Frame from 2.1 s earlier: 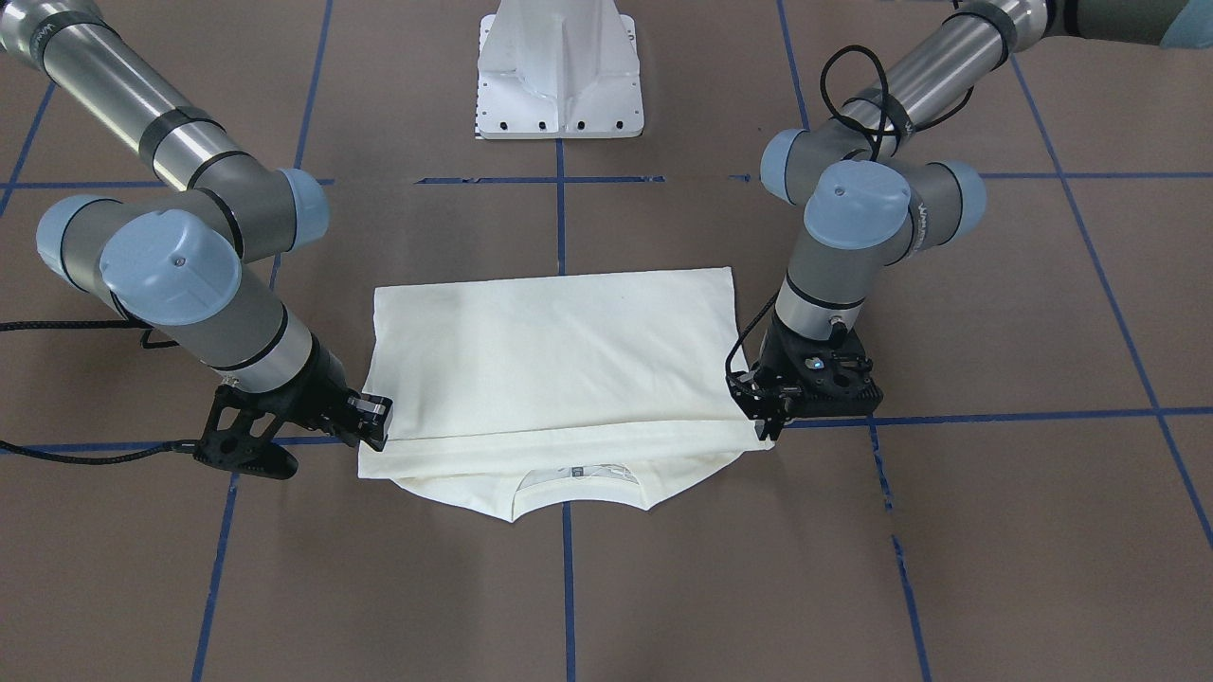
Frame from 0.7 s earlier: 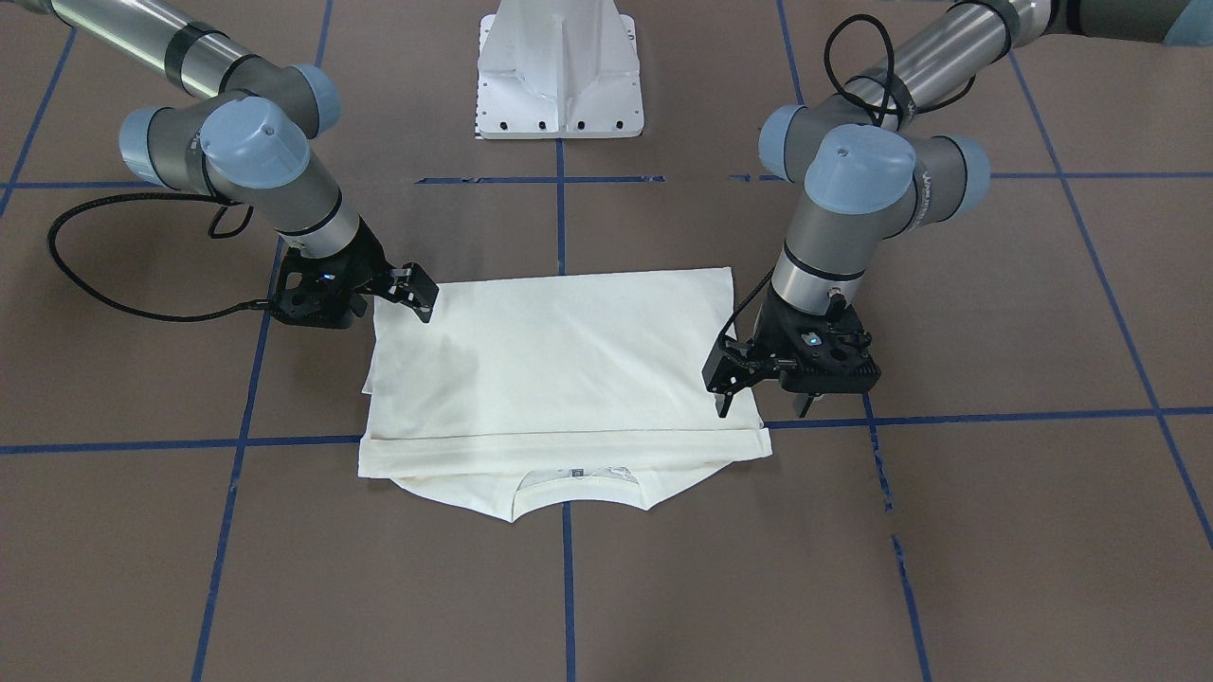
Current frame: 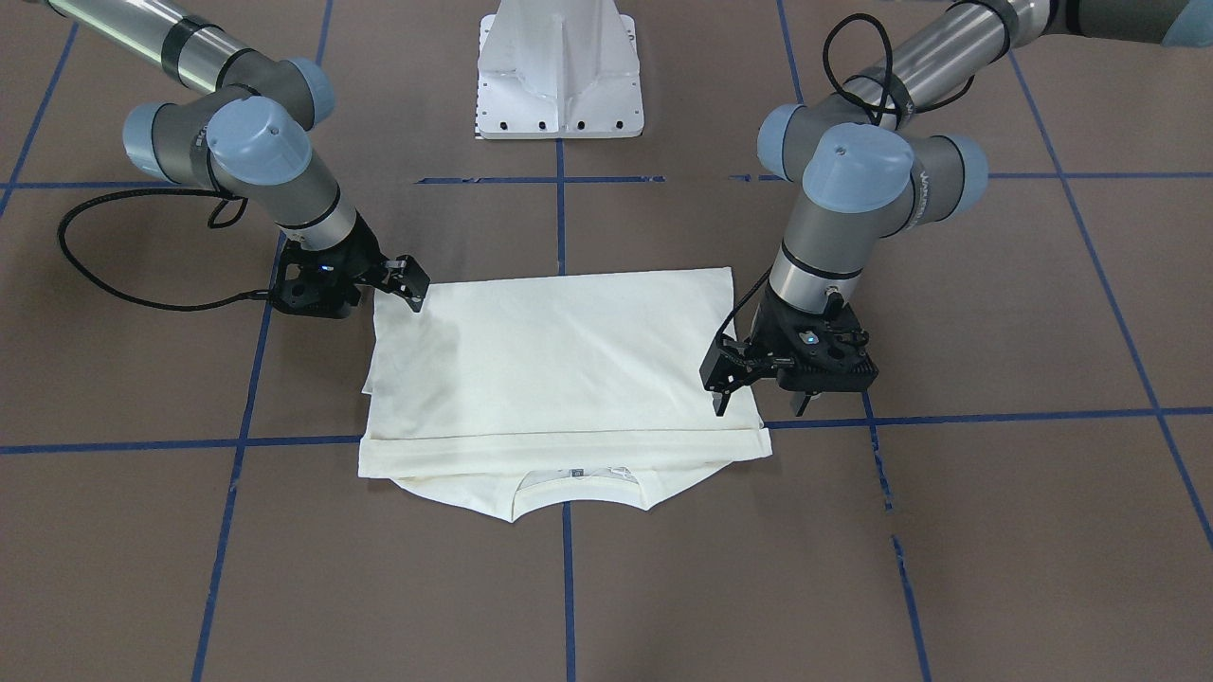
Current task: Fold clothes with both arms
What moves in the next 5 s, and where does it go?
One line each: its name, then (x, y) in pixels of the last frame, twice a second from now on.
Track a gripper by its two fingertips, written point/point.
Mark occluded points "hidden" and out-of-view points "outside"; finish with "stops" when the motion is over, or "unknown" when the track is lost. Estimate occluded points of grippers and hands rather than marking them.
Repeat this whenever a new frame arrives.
white t-shirt: (561, 386) (530, 348) (499, 309) (468, 270) (464, 265) (464, 265) (464, 265) (464, 265) (470, 272) (478, 282) (487, 293)
robot's left gripper: (791, 413)/(719, 411) (791, 412)/(719, 411) (792, 412)/(720, 410) (786, 405)/(715, 403) (732, 329)/(669, 329) (661, 228)/(612, 237) (653, 222)/(613, 231) (665, 237)/(626, 248) (662, 243)/(634, 251) (646, 247)/(645, 247) (663, 297)/(661, 297)
robot's right gripper: (409, 308)/(369, 305) (389, 292)/(388, 292) (373, 174)/(372, 175) (384, 103)/(368, 105) (403, 133)/(349, 139) (393, 160)/(334, 167) stops

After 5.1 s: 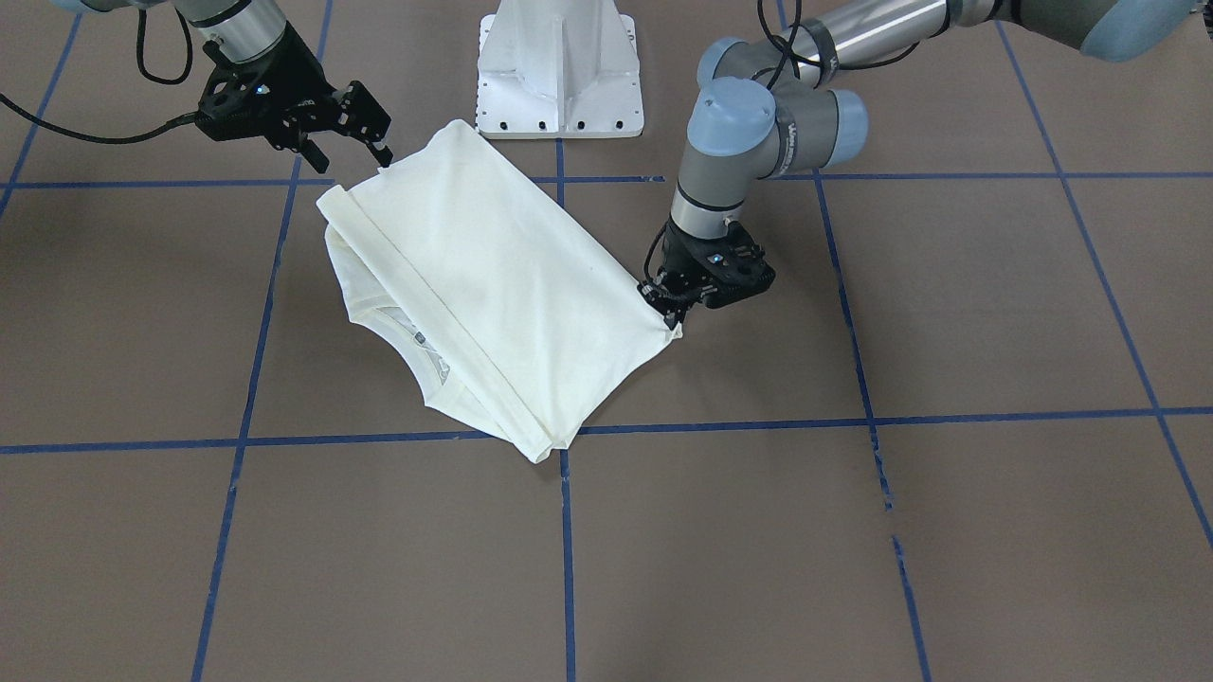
white t-shirt: (489, 296) (516, 330) (542, 364) stops
robot's left gripper: (671, 324)/(670, 324) (690, 432)/(688, 433) (667, 495)/(665, 496) (663, 506)/(661, 506) (677, 510)/(658, 514) (725, 478)/(657, 484) (765, 401)/(693, 399) (804, 324)/(733, 314) (808, 314)/(737, 305) stops
robot's right gripper: (388, 164)/(330, 171) (386, 168)/(328, 174) (385, 171)/(326, 176) (386, 173)/(327, 177) (387, 186)/(328, 188) (400, 207)/(341, 207) (447, 220)/(385, 216) (485, 229)/(423, 226) (502, 227)/(440, 222) (496, 227)/(435, 221) (487, 225)/(427, 219)

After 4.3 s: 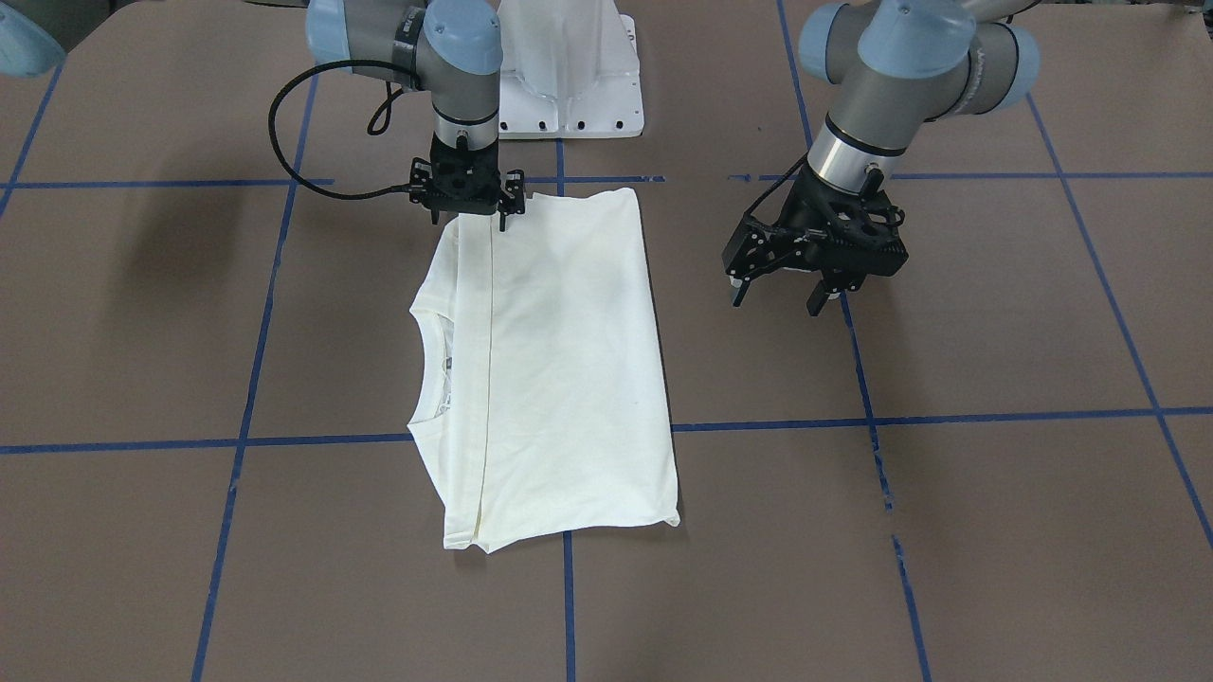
robot's left gripper: (807, 314)/(736, 304) (805, 312)/(735, 302) (802, 309)/(731, 298) (799, 308)/(729, 297) (788, 303)/(719, 292) (772, 294)/(705, 283) (766, 292)/(699, 280) (704, 249)/(646, 248) (647, 194)/(597, 206) stops
robot's right gripper: (500, 227)/(439, 222) (492, 225)/(431, 219) (483, 227)/(423, 220) (471, 232)/(410, 224) (448, 236)/(387, 226) (427, 244)/(364, 234) (425, 258)/(358, 250) (446, 215)/(373, 213) (441, 183)/(368, 184) stops

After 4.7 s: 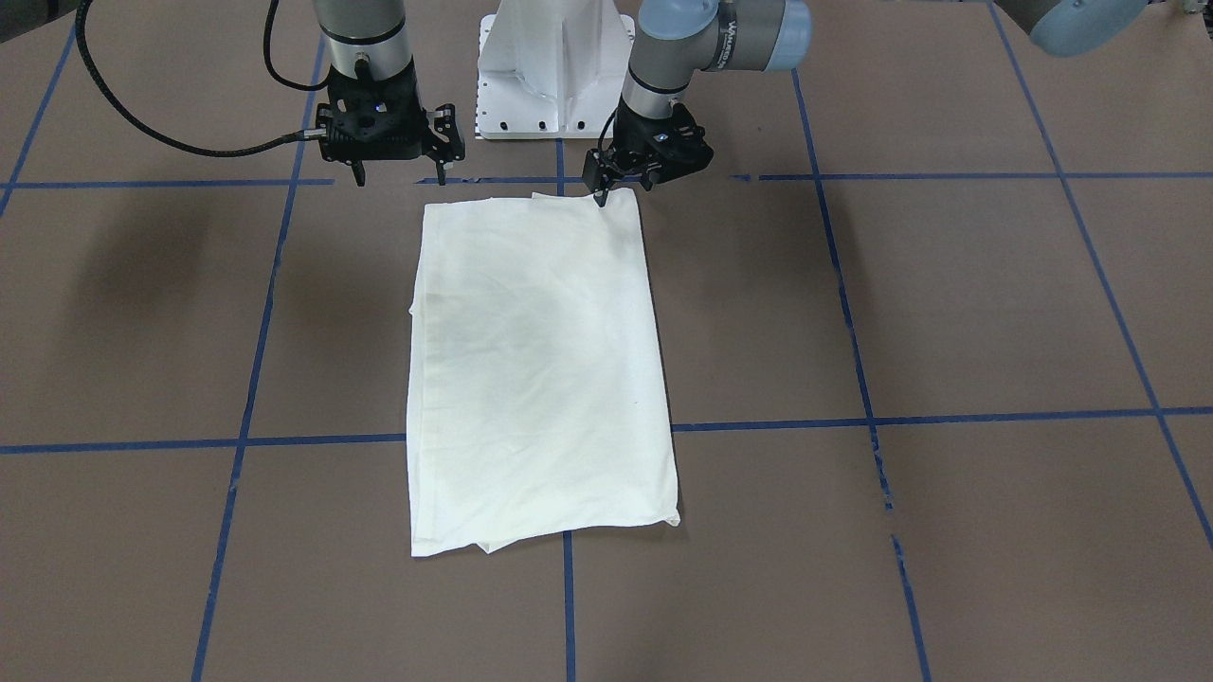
robot's left gripper: (642, 190)/(599, 204) (642, 192)/(602, 206) (639, 200)/(608, 211) (635, 203)/(609, 212) (624, 206)/(622, 207) (618, 195)/(616, 196) (614, 192)/(612, 193) (612, 192)/(610, 192) (610, 191)/(608, 191) stops
robot's right gripper: (440, 181)/(367, 182) (439, 182)/(365, 183) (438, 182)/(365, 183) (438, 182)/(364, 183) (437, 183)/(363, 183) (457, 181)/(388, 174) (482, 202)/(425, 184) (484, 227)/(432, 204) stops

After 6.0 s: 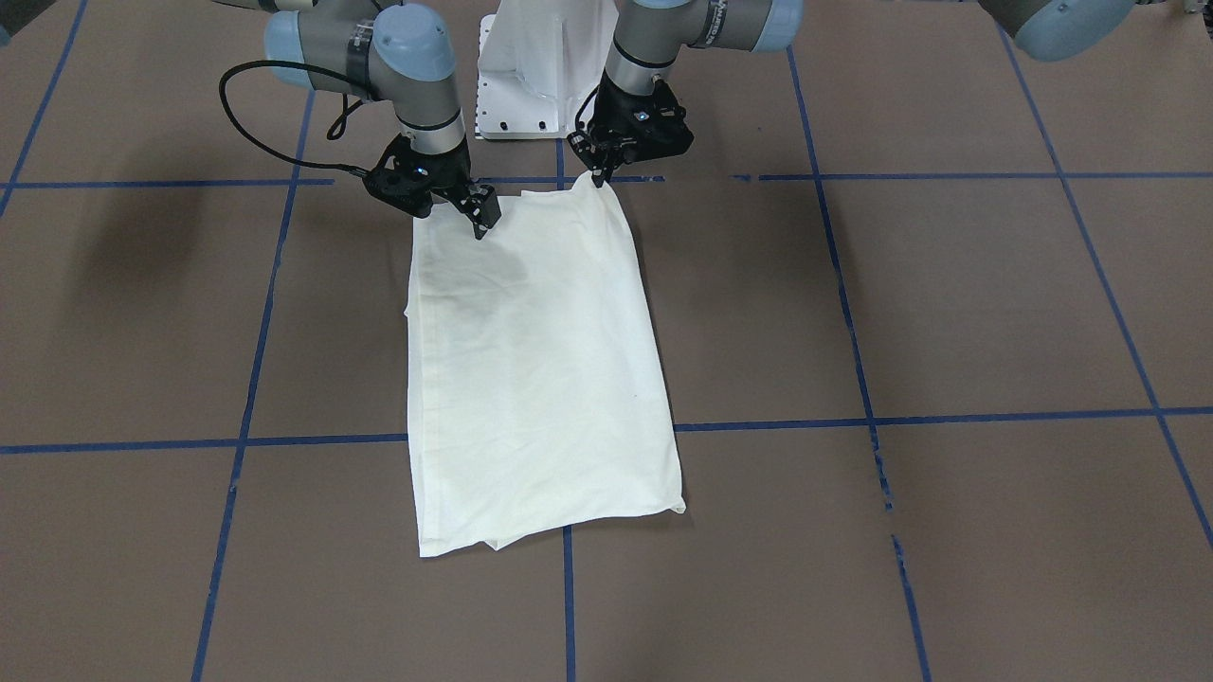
white t-shirt: (538, 369) (538, 368) (537, 366) (534, 359) (535, 356) (543, 325) (550, 310) (558, 306) (563, 313) (563, 343) (563, 371)
robot's left gripper: (599, 185)/(598, 186) (599, 185)/(597, 185) (599, 184)/(597, 184) (599, 184)/(597, 184) (600, 178)/(598, 178) (606, 121)/(605, 121) (618, 69)/(616, 69) (629, 114)/(627, 114) (646, 210)/(644, 210) (641, 290)/(639, 290) (664, 352)/(662, 352)
robot's right gripper: (480, 235)/(430, 212) (478, 236)/(428, 212) (474, 235)/(438, 217) (461, 230)/(458, 228) (471, 218)/(469, 217) (486, 174)/(484, 173) (494, 130)/(492, 130) (481, 172)/(480, 172) (485, 259)/(483, 258) (494, 323)/(491, 322) (499, 406)/(494, 403)

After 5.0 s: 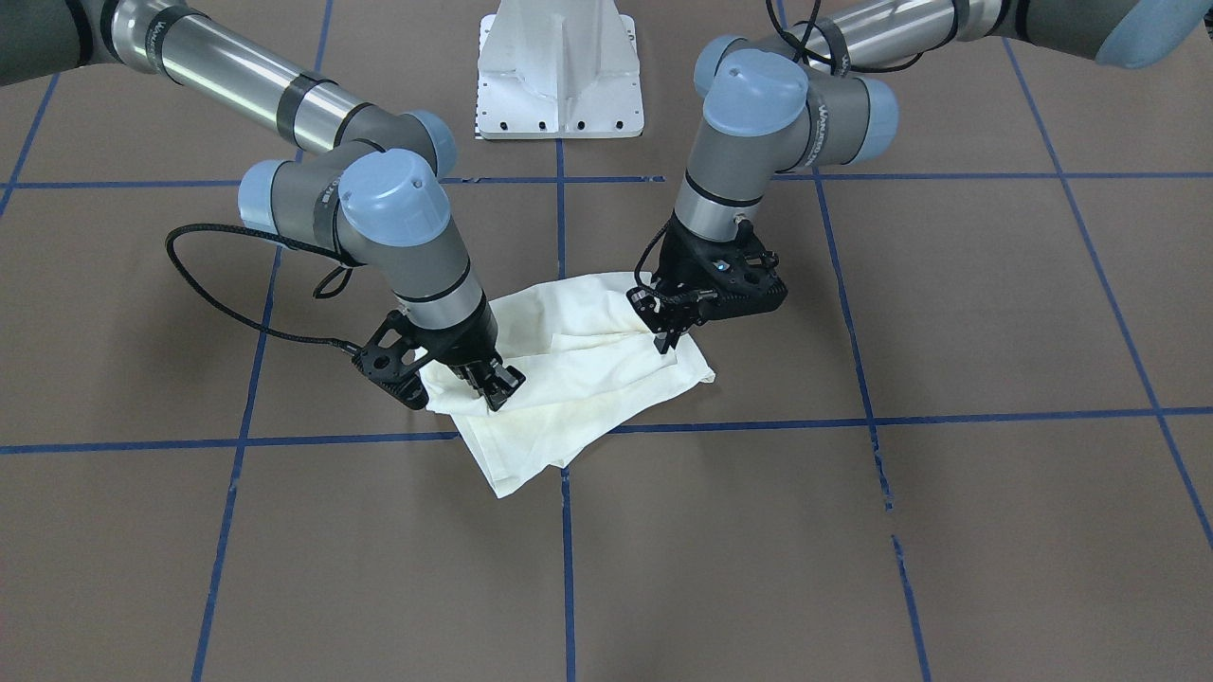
robot's left gripper: (663, 350)/(661, 350) (696, 381)/(660, 386) (785, 409)/(716, 416) (829, 385)/(758, 385) (833, 383)/(763, 383) (833, 382)/(763, 382) (821, 377)/(752, 377) (694, 306)/(634, 305) (654, 299)/(598, 292) (658, 328)/(605, 321) (637, 328)/(584, 322)
robot's right gripper: (498, 403)/(495, 401) (503, 446)/(462, 424) (507, 421)/(446, 391) (523, 349)/(458, 329) (524, 374)/(457, 359) (514, 443)/(444, 429) (479, 490)/(404, 479) (451, 513)/(366, 506) (384, 517)/(294, 513) (366, 514)/(275, 511) (361, 515)/(271, 511)

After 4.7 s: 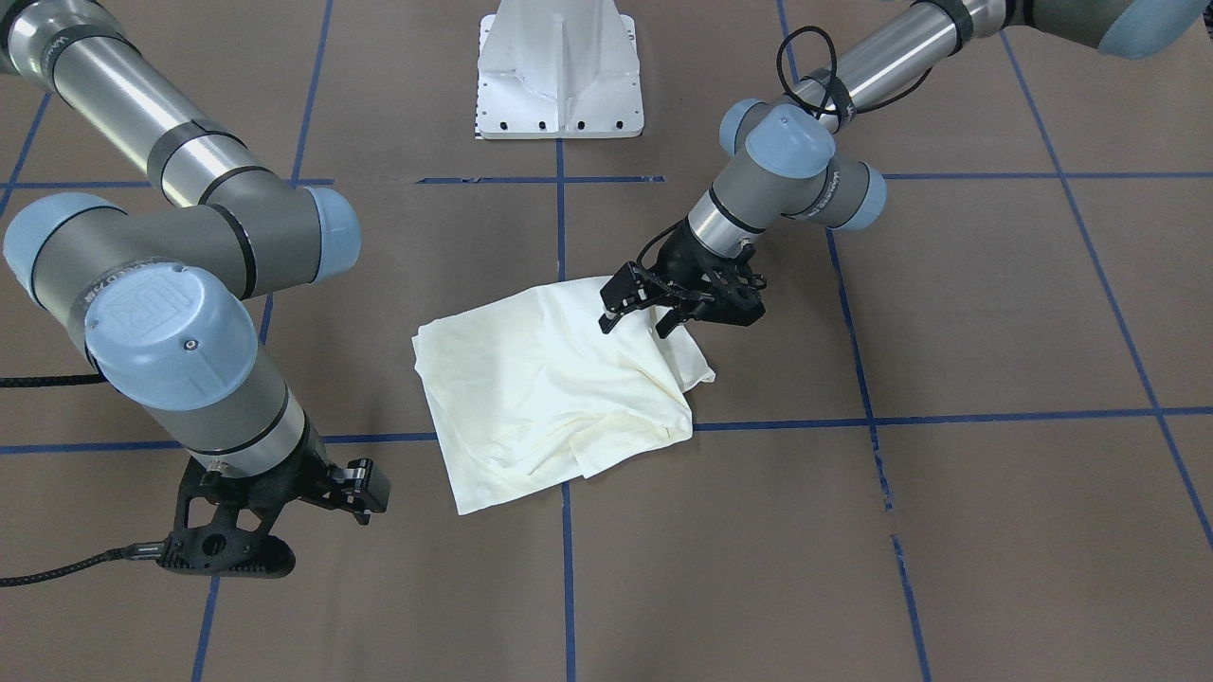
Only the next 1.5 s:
white t-shirt: (557, 386) (556, 375) (555, 364) (553, 354)
robot's left gripper: (656, 335)/(603, 329) (622, 316)/(570, 309) (600, 282)/(549, 272) (586, 237)/(536, 222)
robot's right gripper: (364, 514)/(273, 510) (358, 515)/(268, 511) (344, 521)/(253, 517) (328, 527)/(235, 523)

